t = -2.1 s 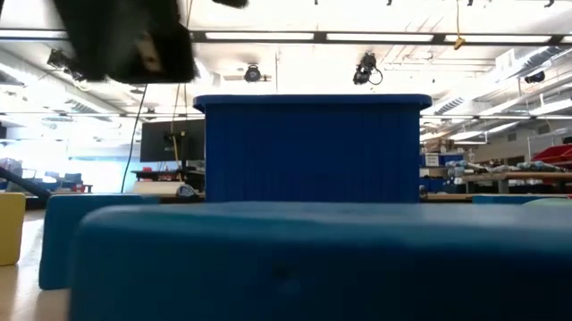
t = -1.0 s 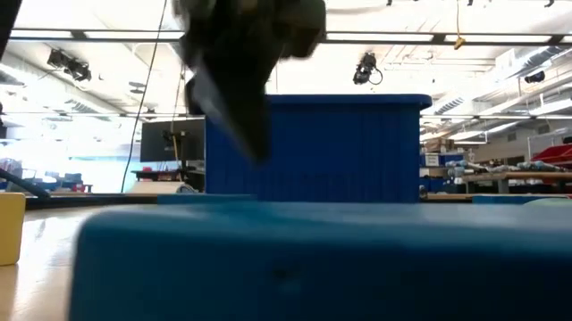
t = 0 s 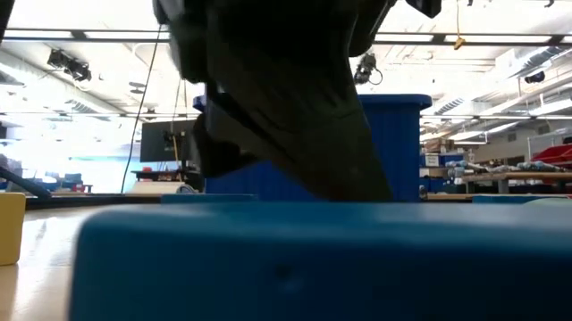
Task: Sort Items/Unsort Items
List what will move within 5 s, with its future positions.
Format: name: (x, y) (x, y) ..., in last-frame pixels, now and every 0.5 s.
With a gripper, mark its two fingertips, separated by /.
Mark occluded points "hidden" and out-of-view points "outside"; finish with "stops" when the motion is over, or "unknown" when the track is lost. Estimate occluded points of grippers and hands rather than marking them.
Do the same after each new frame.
robot's left gripper: (380, 194)/(381, 194) (425, 130)/(425, 130) (368, 78)/(368, 78) (388, 19)/(388, 19) (294, 66)/(294, 66) (259, 98)/(260, 98) (259, 100)/(260, 100) (270, 91)/(270, 91) (284, 65)/(284, 64) (287, 55)/(287, 54) (287, 52)/(288, 51)
robot's right gripper: (366, 8)/(366, 8) (377, 27)/(377, 27) (382, 18)/(382, 18) (383, 21)/(383, 21) (373, 31)/(373, 31) (332, 42)/(332, 42) (327, 48)/(327, 48) (324, 44)/(325, 44) (322, 33)/(322, 33) (319, 96)/(319, 96) (369, 160)/(367, 170)

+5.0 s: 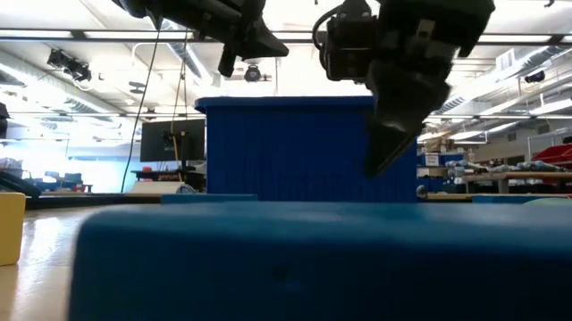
robot's right gripper: (369, 160)/(367, 170) (373, 174)/(392, 181) (373, 214)/(395, 216) (380, 224)/(391, 223) (376, 195)/(381, 197) (367, 180)/(384, 189) (360, 176)/(380, 187) (327, 138)/(340, 154) (309, 112)/(310, 112) (294, 92)/(295, 93) (271, 61)/(272, 62)

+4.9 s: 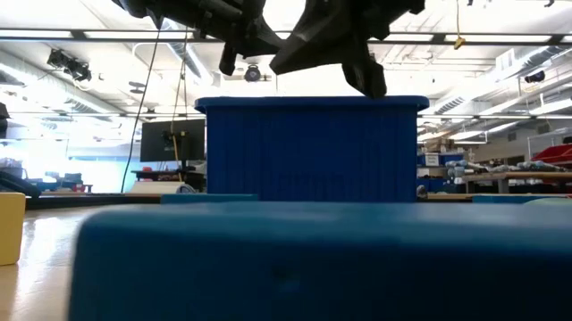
robot's left gripper: (288, 49)/(289, 48) (288, 49)/(289, 48) (288, 49)/(289, 48) (288, 49)/(289, 48) (288, 49)/(289, 48) (289, 44)/(290, 43) (291, 24)/(292, 23) outside outside outside outside
robot's right gripper: (277, 65)/(277, 66) (270, 59)/(270, 60) (287, 92)/(289, 94) (384, 160)/(405, 167) (377, 158)/(400, 167) (387, 157)/(407, 168) (396, 174)/(415, 183) (383, 169)/(401, 180) (367, 159)/(385, 174) (356, 151)/(374, 168) (352, 144)/(370, 164)

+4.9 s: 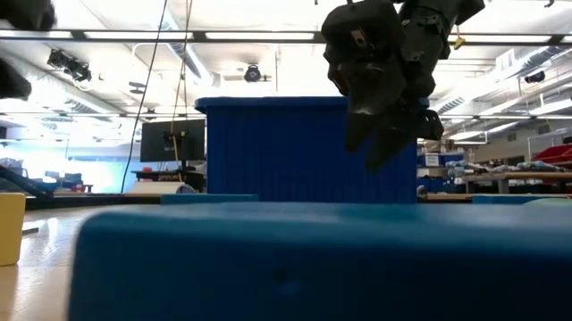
yellow block: (5, 229) (5, 229) (11, 230) (18, 230) stops
flat shiny grey pack: (11, 230) (25, 230) (33, 230) stops
robot's left gripper: outside outside (28, 226)/(28, 226) outside outside stops
robot's right gripper: (351, 145)/(369, 165) (356, 139)/(374, 161) outside/(336, 34) outside outside outside outside outside outside outside outside

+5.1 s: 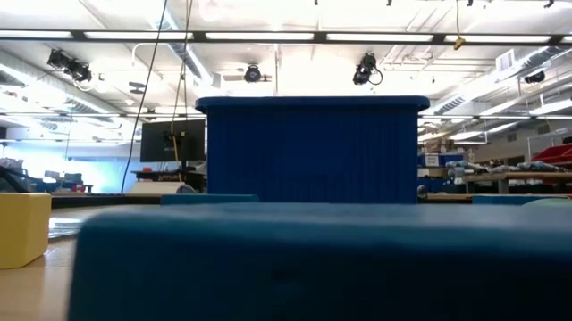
yellow block: (18, 230) (18, 230) (18, 230) (18, 230) (20, 230) (21, 231) (66, 232) (110, 234) (110, 234) (120, 233) (126, 233)
flat shiny grey pack: (36, 231) (36, 231) (36, 231) (36, 231) (36, 232) (36, 232) (34, 238) (32, 244) (32, 244) (35, 246) (38, 247)

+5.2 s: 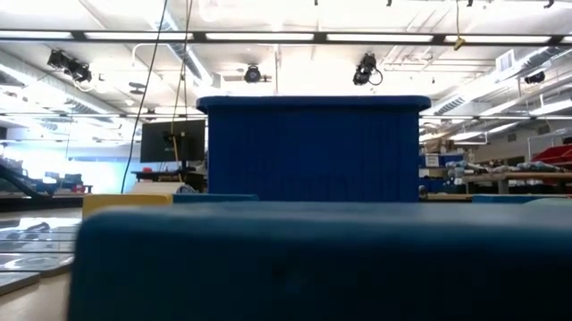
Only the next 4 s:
robot's left gripper: outside outside outside outside outside outside outside outside (26, 219)/(26, 219)
robot's right gripper: outside outside outside outside outside outside (202, 83)/(205, 86) (197, 162)/(215, 178) (195, 180)/(219, 203)

